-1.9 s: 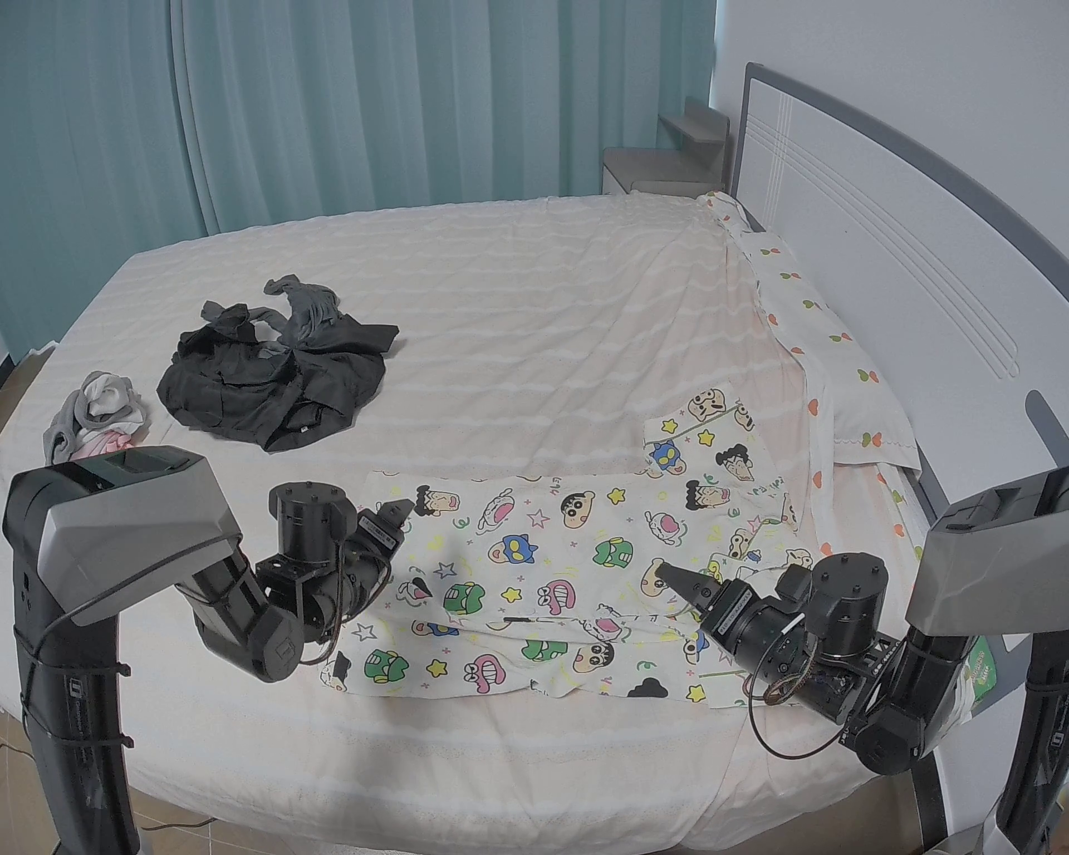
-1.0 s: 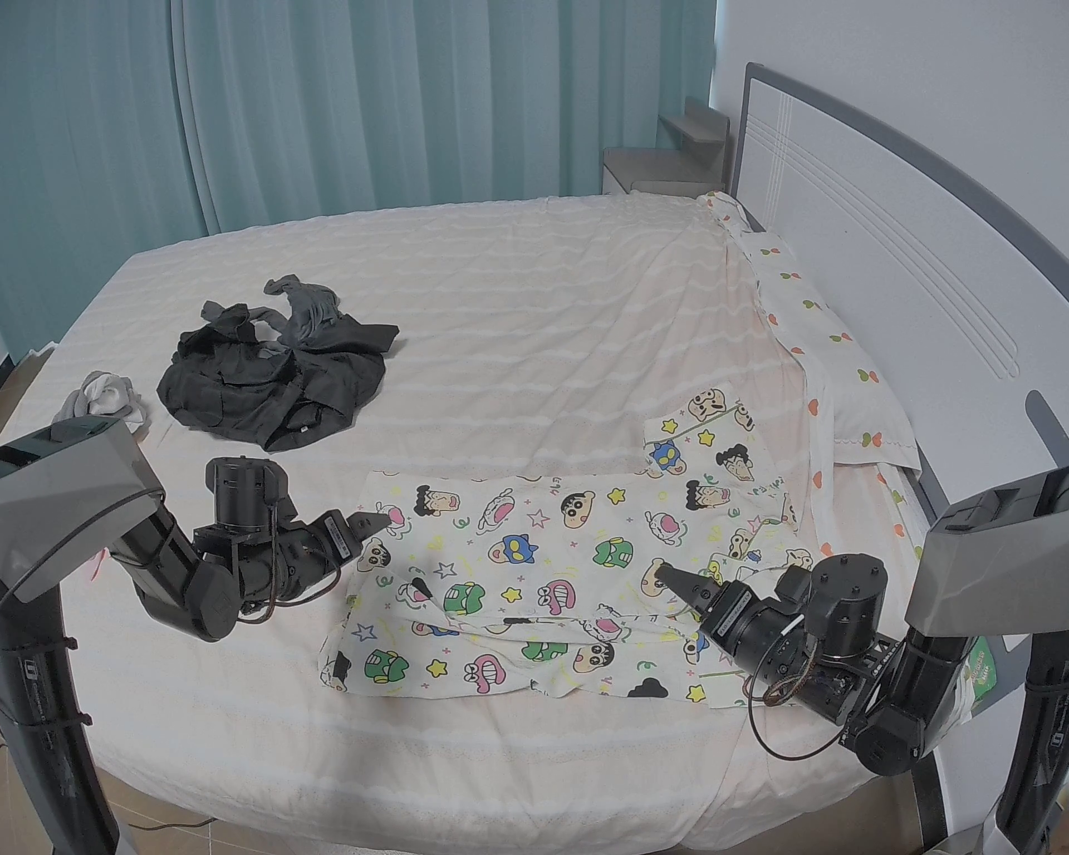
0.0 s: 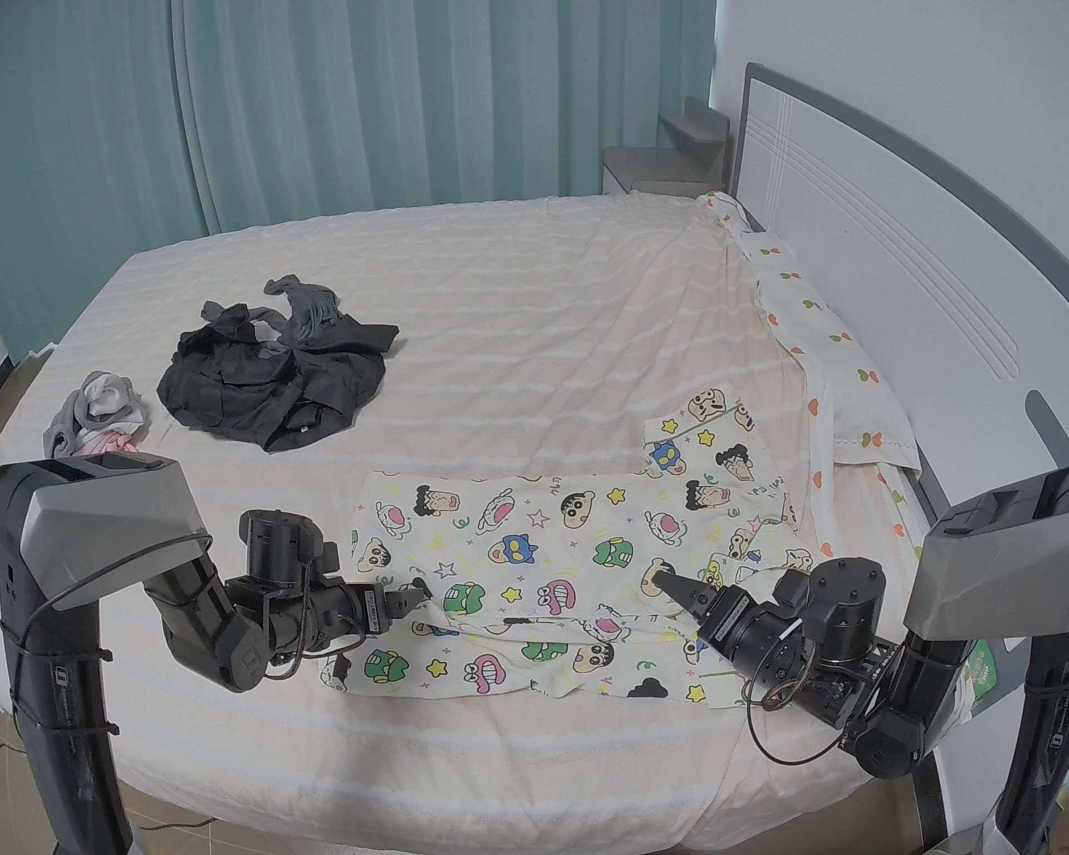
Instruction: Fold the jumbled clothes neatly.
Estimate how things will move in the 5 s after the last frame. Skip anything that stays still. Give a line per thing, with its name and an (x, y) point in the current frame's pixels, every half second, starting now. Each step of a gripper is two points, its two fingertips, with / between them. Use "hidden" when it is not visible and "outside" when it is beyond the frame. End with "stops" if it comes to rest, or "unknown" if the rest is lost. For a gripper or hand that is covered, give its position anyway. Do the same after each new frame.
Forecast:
white cartoon-print shirt: (588, 579) (588, 579) (587, 580) (586, 582) (585, 584) (585, 584) (585, 584) (591, 618) stops
robot's left gripper: (349, 589)/(416, 589) (353, 598)/(420, 597) (374, 597)/(378, 597) (360, 599)/(364, 599) (347, 618)/(350, 618) (309, 603)/(375, 596) (318, 585)/(384, 566) (336, 593)/(405, 574) (326, 542)/(394, 519) (323, 529)/(387, 508) (343, 528)/(404, 507)

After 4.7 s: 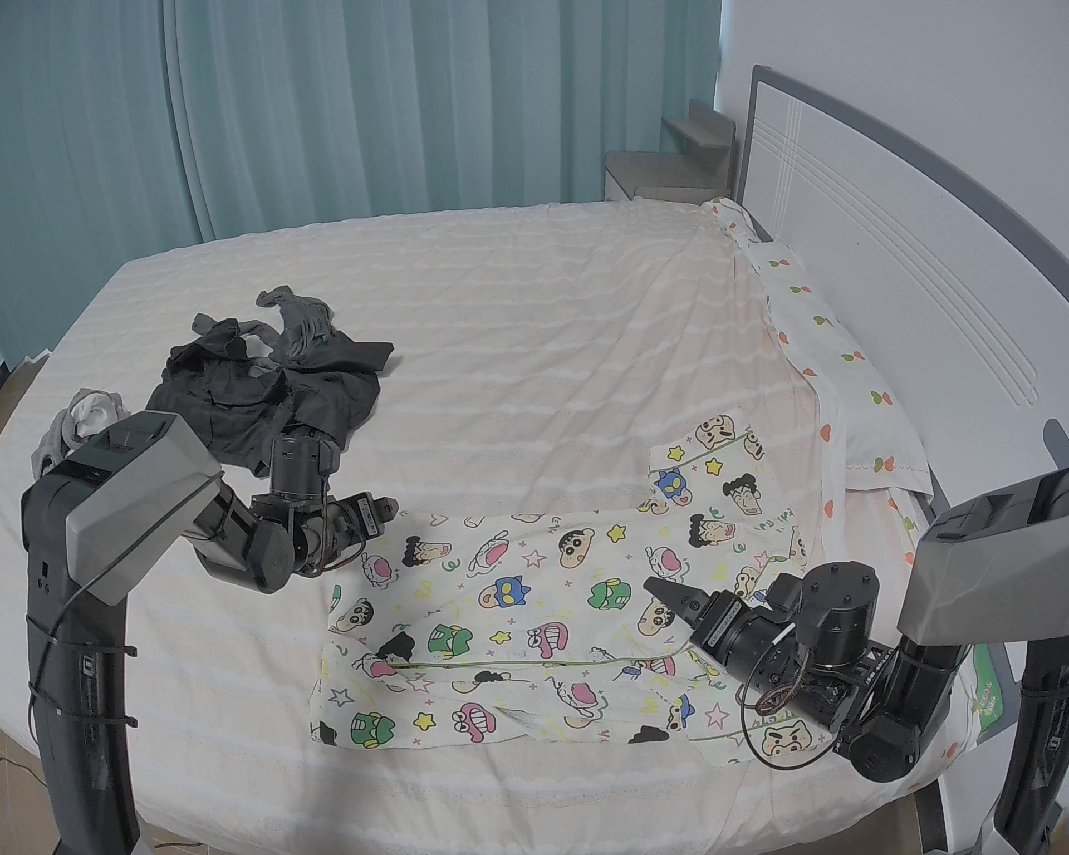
white cartoon-print shirt: (593, 621) (593, 620) (593, 620) (593, 618) (592, 618) (591, 618) (592, 618) (593, 628) (595, 647) (597, 662) (598, 666)
robot's left gripper: (327, 523)/(390, 502) (359, 532)/(416, 507) (387, 520)/(390, 519) (380, 514)/(383, 512) (379, 514)/(382, 513) (378, 517)/(381, 516) (371, 512)/(375, 511) (365, 525)/(368, 523) (356, 552)/(360, 551) (351, 602)/(355, 601) (340, 638)/(363, 635)
robot's right gripper: (651, 575)/(695, 616) (653, 557)/(700, 595) (729, 481)/(784, 505) (741, 464)/(794, 470) (717, 492)/(769, 491) (737, 490)/(740, 490) (753, 485)/(755, 485) (764, 513)/(766, 512) (772, 562)/(774, 561) (780, 623)/(782, 622) (774, 646)/(787, 638)

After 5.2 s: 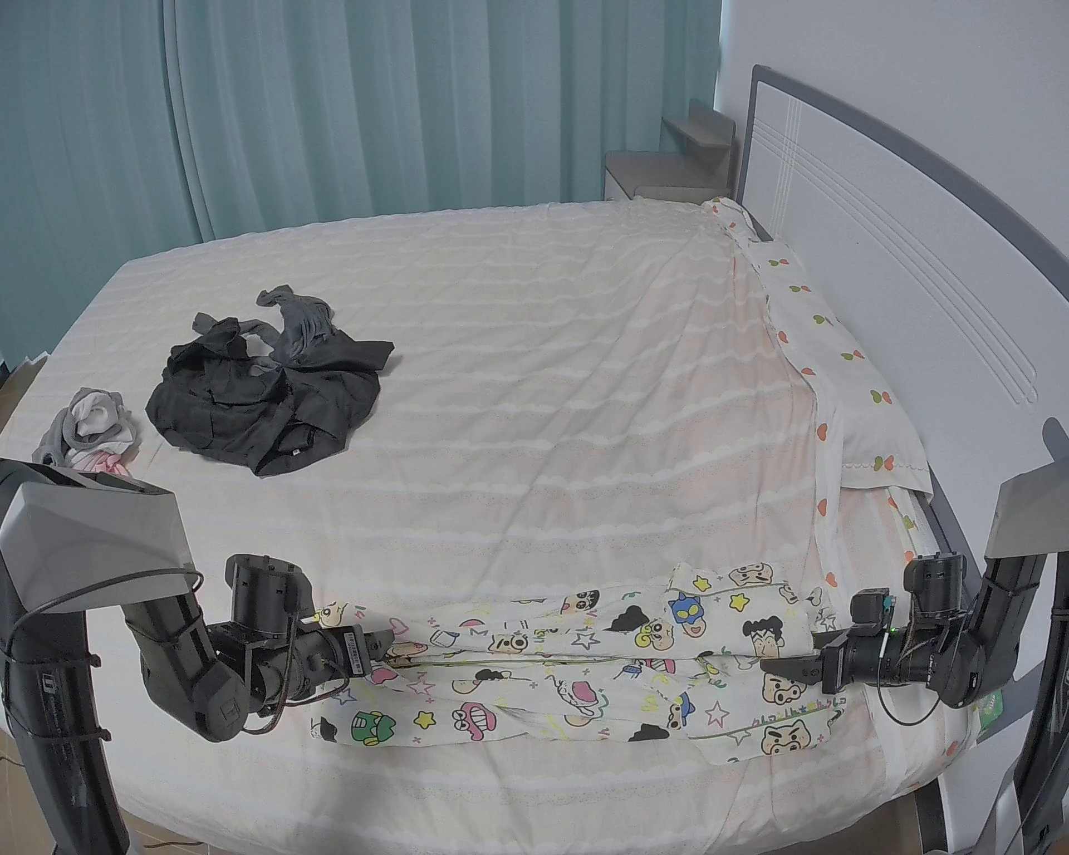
robot's left gripper: (323, 640)/(390, 632) (306, 651)/(371, 636) (298, 639)/(336, 586) (324, 668)/(347, 607) (334, 695)/(361, 639) (337, 700)/(368, 646) stops
robot's right gripper: (762, 655)/(800, 632) (817, 624)/(855, 609) (852, 557)/(886, 562) (782, 531)/(829, 544) (750, 546)/(803, 548) (728, 557)/(781, 550) (752, 563)/(757, 562) (757, 560)/(759, 560) (761, 573)/(763, 572) (761, 573)/(764, 572) (761, 577)/(776, 572)

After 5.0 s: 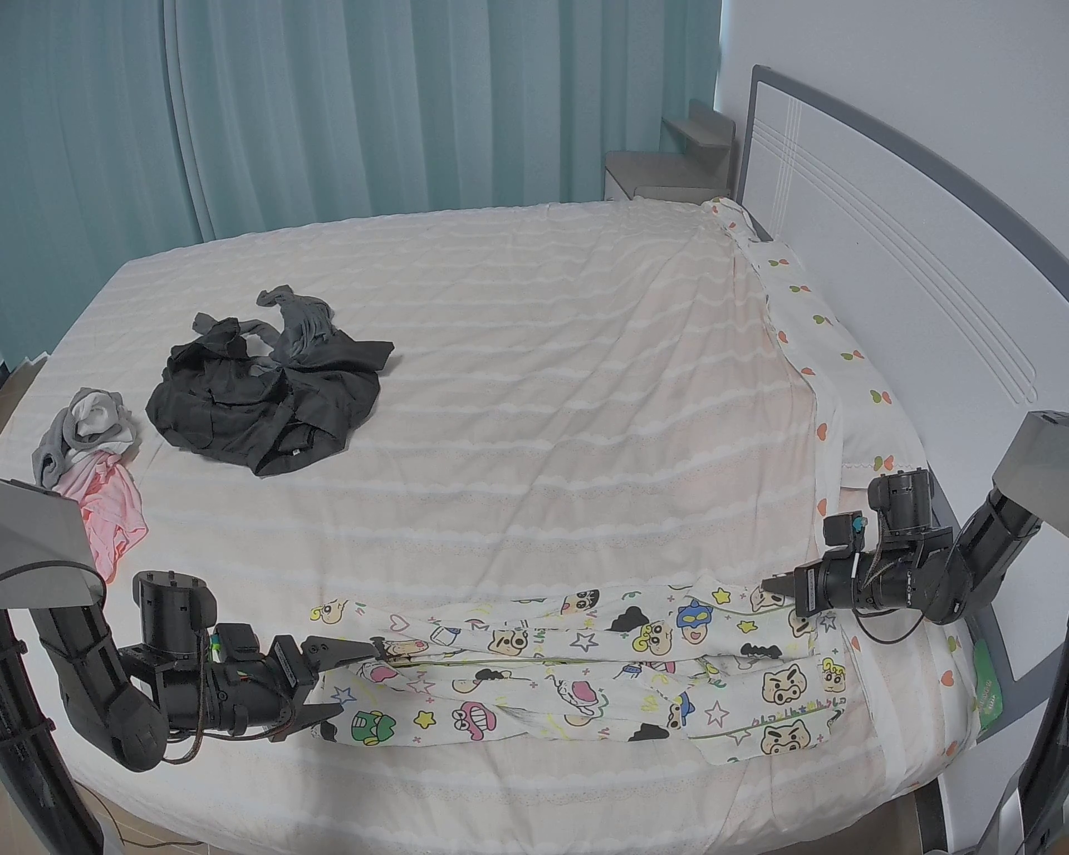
robot's left gripper: (339, 704)/(371, 650) (339, 703)/(371, 650) (339, 702)/(374, 653) (340, 706)/(376, 657) (317, 666)/(360, 618) (311, 664)/(365, 613) (290, 648)/(338, 590) (291, 642)/(352, 597) (305, 643)/(369, 610) (306, 649)/(374, 625) (308, 634)/(377, 621)
robot's right gripper: (761, 577)/(776, 572) (765, 536)/(816, 532) (728, 580)/(781, 574) (766, 557)/(815, 566) (806, 555)/(835, 597) (776, 634)/(803, 669) (743, 741)/(770, 749) (747, 748)/(770, 751) stops

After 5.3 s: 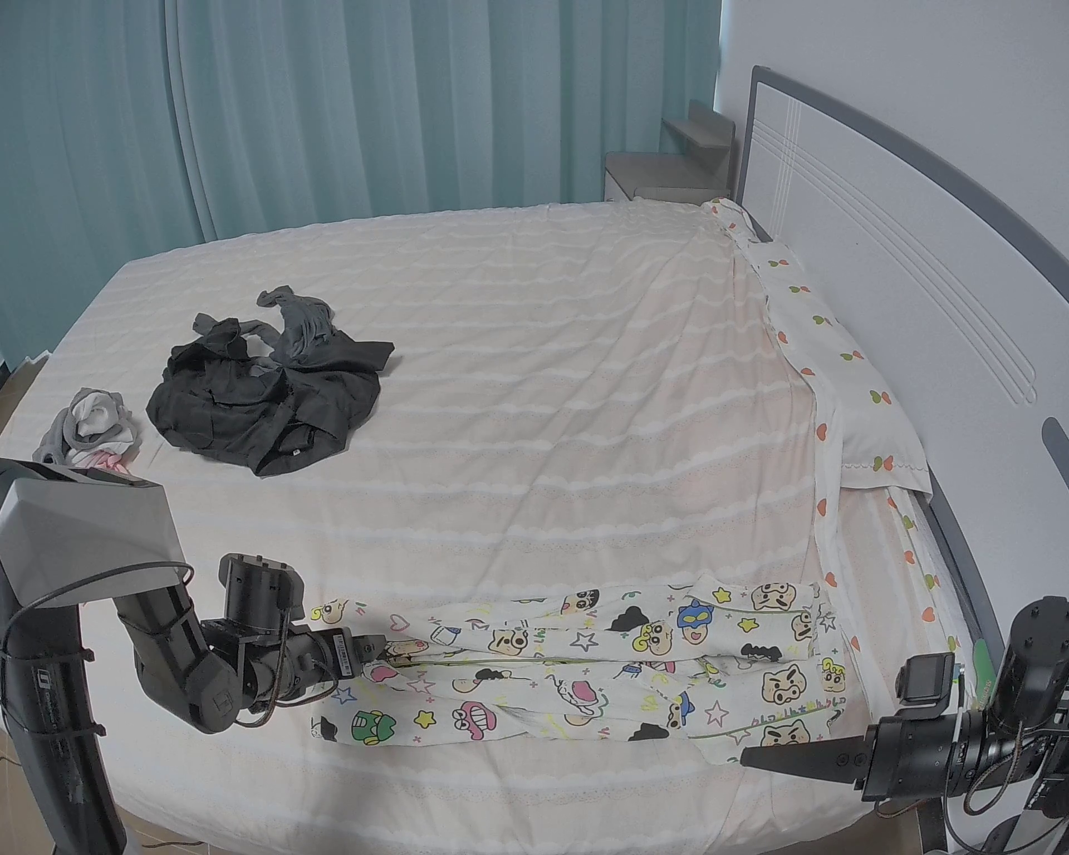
robot's left gripper: (310, 647)/(379, 638) (340, 644)/(343, 643) (325, 633)/(329, 633) (307, 617)/(311, 618) (307, 638)/(312, 639) (265, 618)/(336, 628) (269, 630)/(322, 615) (286, 622)/(339, 607) (322, 636)/(379, 625) (330, 646)/(390, 637) (315, 646)/(375, 635)

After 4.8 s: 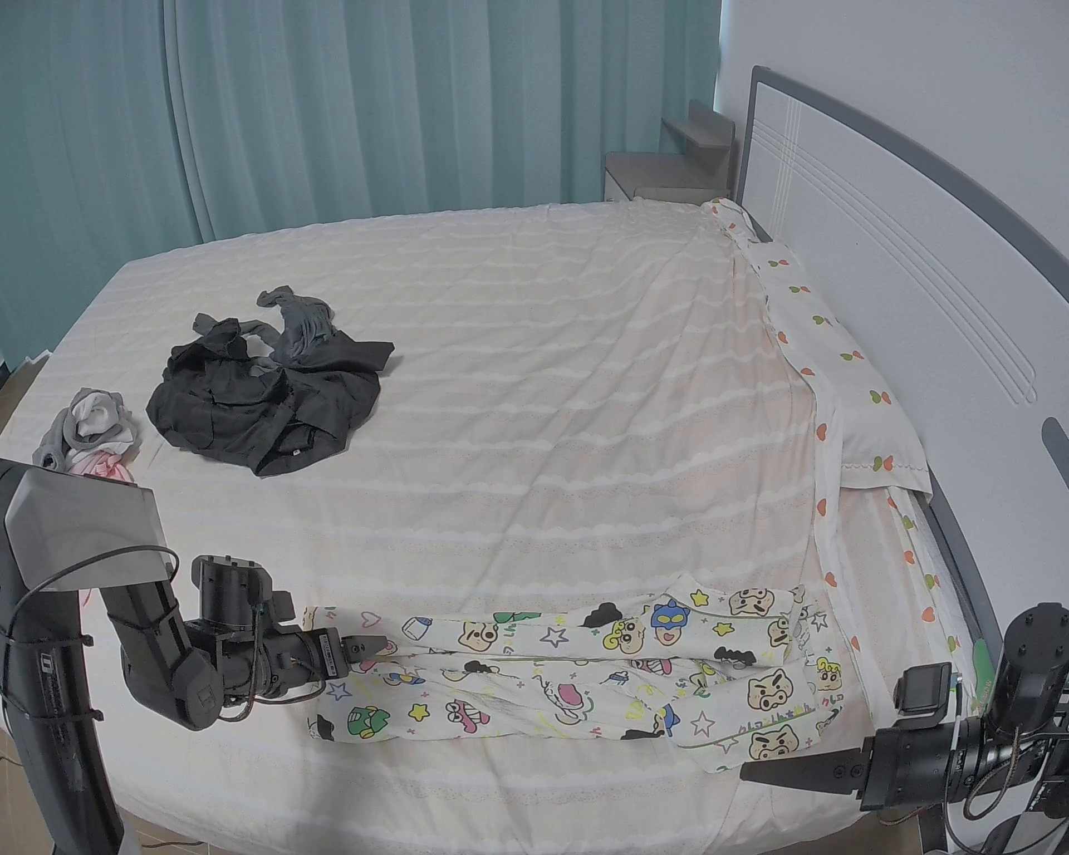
white cartoon-print shirt: (590, 673) (590, 673) (591, 673) (592, 673) (586, 673) (556, 672) (514, 670) (456, 669) (412, 665) (426, 663) (468, 663)
robot's left gripper: (319, 647)/(380, 637) (316, 652)/(376, 643) (334, 654)/(395, 647) (371, 657)/(377, 657) (353, 649)/(358, 648) (317, 644)/(322, 643) (261, 637)/(265, 635) (188, 624)/(191, 621) (142, 599)/(144, 595) (211, 580)/(214, 577) (371, 565)/(377, 562)

